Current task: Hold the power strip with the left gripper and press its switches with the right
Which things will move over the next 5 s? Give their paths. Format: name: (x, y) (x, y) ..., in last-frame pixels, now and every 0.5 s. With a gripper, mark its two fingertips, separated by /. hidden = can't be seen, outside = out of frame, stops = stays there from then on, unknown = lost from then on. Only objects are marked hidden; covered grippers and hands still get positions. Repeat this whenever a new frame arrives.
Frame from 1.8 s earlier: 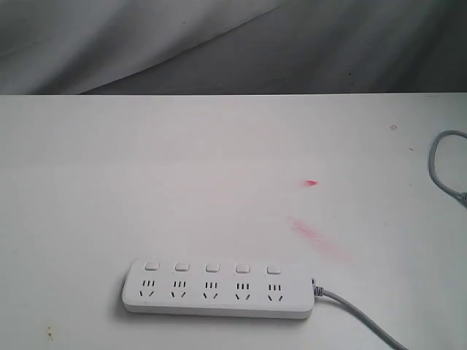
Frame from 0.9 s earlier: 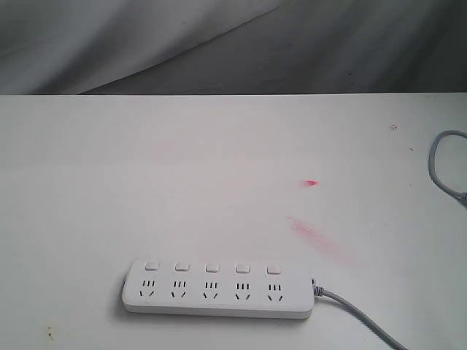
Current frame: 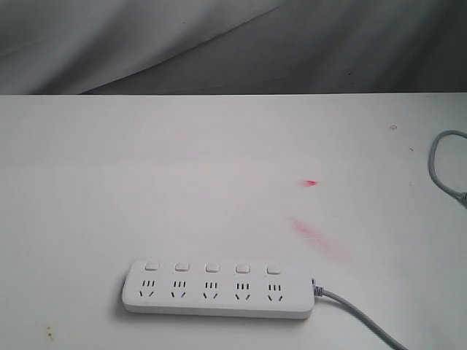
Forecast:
robot's left gripper: outside outside outside outside outside outside outside (70, 199)/(44, 268) (120, 235)/(101, 303) (126, 242)/(114, 303) (141, 246)/(127, 311)

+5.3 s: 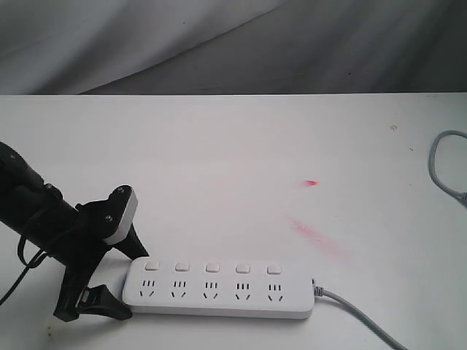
robot's right gripper: outside outside outside outside outside outside outside (453, 26)/(453, 26) (328, 110)/(328, 110) (226, 176)/(237, 157) (187, 223)/(204, 188)

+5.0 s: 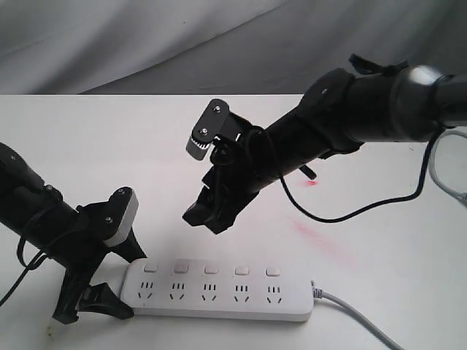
robot's right gripper: (187, 223)/(204, 188) (141, 249)/(157, 211) (141, 263)/(155, 225) (142, 263)/(155, 225) (143, 267)/(158, 230) (144, 273)/(159, 236) (148, 244)/(162, 206) (170, 258)/(182, 222) (173, 258)/(184, 222) (170, 270)/(182, 234) (176, 256)/(188, 219)

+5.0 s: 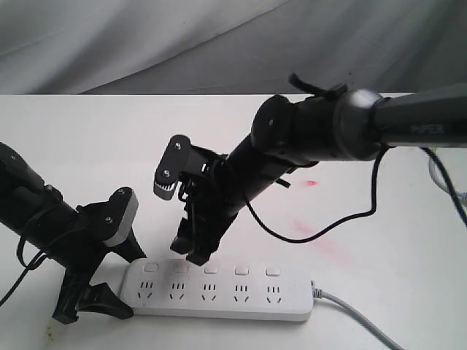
robot's right gripper: (176, 256)/(188, 219) (201, 236)/(213, 204) (201, 260)/(214, 230) (202, 261)/(214, 231) (203, 273)/(215, 241) (215, 248)/(226, 215) (234, 220)/(249, 190) (242, 247)/(255, 220) (235, 259)/(247, 232) (235, 261)/(246, 233) (234, 268)/(246, 239)

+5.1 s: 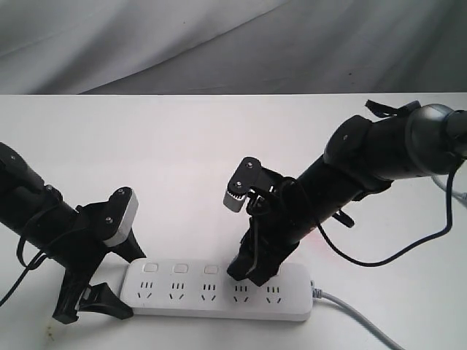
robot's right gripper: (235, 279)/(246, 251) (240, 267)/(253, 239) (275, 262)/(288, 231) (264, 265)/(279, 236) (264, 268)/(278, 238) (267, 276)/(283, 247) (264, 219)/(282, 188) (288, 121)/(312, 93) outside outside outside

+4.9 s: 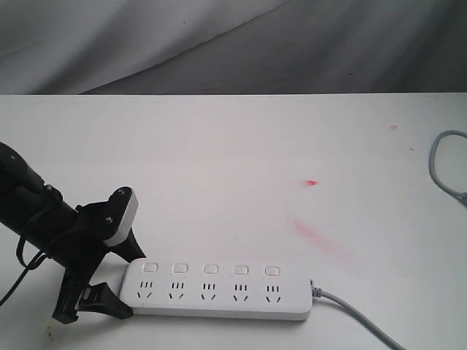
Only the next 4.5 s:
robot's left gripper: (138, 259)/(128, 306) (138, 259)/(128, 306) (138, 259)/(128, 306) (138, 259)/(128, 306) (138, 259)/(128, 306) (138, 259)/(128, 306) (138, 259)/(128, 306) (138, 259)/(128, 306) (138, 259)/(128, 306) (139, 250)/(126, 314)

